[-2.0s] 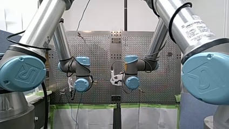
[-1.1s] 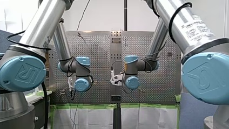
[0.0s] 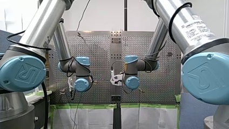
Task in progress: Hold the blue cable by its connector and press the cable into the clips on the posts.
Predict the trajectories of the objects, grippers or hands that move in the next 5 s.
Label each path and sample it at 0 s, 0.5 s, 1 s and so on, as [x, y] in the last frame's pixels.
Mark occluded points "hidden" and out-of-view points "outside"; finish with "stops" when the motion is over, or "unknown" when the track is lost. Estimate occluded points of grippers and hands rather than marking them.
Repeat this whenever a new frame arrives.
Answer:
blue cable: [81, 98] [81, 98] [81, 98] [81, 98] [81, 98] [80, 98] [80, 100] [81, 100] [80, 102] [76, 100] [76, 94]
robot's left gripper: [90, 79] [90, 79] [90, 79] [90, 79] [90, 79] [90, 79] [90, 84] [90, 84] [90, 84] [85, 83] [86, 73]
robot's right gripper: [122, 76] [122, 76] [122, 76] [122, 76] [122, 76] [122, 76] [122, 76] [120, 79] [122, 91] [121, 85] [114, 68]

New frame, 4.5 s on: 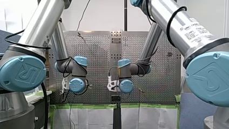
blue cable: [76, 100] [76, 94] [77, 86] [75, 81] [73, 78] [70, 75] [68, 72] [67, 71] [67, 71] [68, 72] [66, 70]
robot's left gripper: [85, 83] [86, 73] [85, 60] [82, 51] [78, 40] [76, 34] [72, 37] stops
robot's right gripper: [121, 85] [114, 68] [111, 51] [112, 40] [111, 43] [110, 36] [109, 34] [107, 34] [107, 34] [109, 34] [112, 36]

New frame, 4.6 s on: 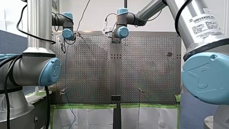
blue cable: [68, 72] [66, 70] [64, 68] [64, 68] [64, 68] [68, 70] [71, 72] [73, 74] stops
robot's left gripper: [73, 37] [71, 36] [72, 39] [72, 39] [71, 39] [72, 39] [73, 40] [73, 34] [75, 33] stops
robot's right gripper: [109, 34] [112, 36] [111, 37] [111, 39] [112, 38] [112, 38] [111, 39] [112, 39] stops

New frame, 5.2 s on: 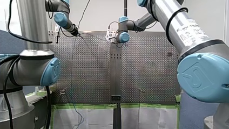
robot's left gripper: [77, 33] [83, 30] [89, 35] [93, 35] [89, 35] [89, 37] [89, 35] [87, 35] [87, 35] [90, 45] [93, 56]
robot's right gripper: [113, 40] [113, 41] [114, 41] [114, 41] [114, 41] [114, 41] [114, 41] [114, 41] [114, 42] [114, 48] [117, 55]

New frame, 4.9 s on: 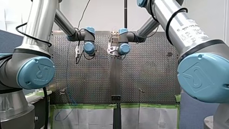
blue cable: [72, 69] [74, 68] [76, 66] [78, 65] [81, 66] [84, 68] [87, 69] [90, 70] [92, 70] [94, 71] [95, 71]
robot's left gripper: [92, 53] [98, 63] [101, 69] [103, 76] [107, 82] [112, 87] [118, 92] [122, 94] [124, 95] [129, 95] [129, 91]
robot's right gripper: [116, 54] [119, 59] [122, 66] [128, 80] [133, 92] [140, 99] [149, 102] [150, 97] [155, 94] [159, 93] [161, 95]

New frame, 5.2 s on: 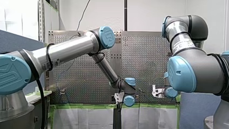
robot's left gripper: [130, 92] [133, 93] [132, 92] [130, 92] [130, 91] [128, 88] [126, 86] [126, 89] [131, 91] [138, 97] [139, 94]
robot's right gripper: [162, 94] [163, 90] [161, 89] [162, 89] [163, 88] [162, 86] [161, 87] [160, 87] [159, 87] stops

